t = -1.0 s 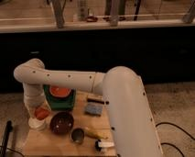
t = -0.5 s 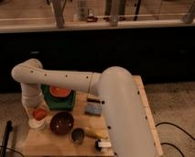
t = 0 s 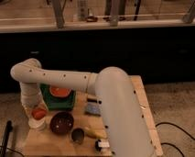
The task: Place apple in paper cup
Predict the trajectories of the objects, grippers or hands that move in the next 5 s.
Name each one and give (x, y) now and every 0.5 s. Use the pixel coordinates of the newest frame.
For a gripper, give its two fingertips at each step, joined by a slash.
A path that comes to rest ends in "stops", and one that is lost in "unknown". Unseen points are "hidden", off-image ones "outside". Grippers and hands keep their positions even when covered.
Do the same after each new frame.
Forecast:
red apple: (39, 114) (37, 114) (35, 115) (33, 115) (34, 117) (36, 119) (37, 121) stops
robot's right gripper: (36, 116)/(34, 117) (35, 116)/(32, 116) (38, 115)/(27, 119) (44, 112)/(17, 122) stops

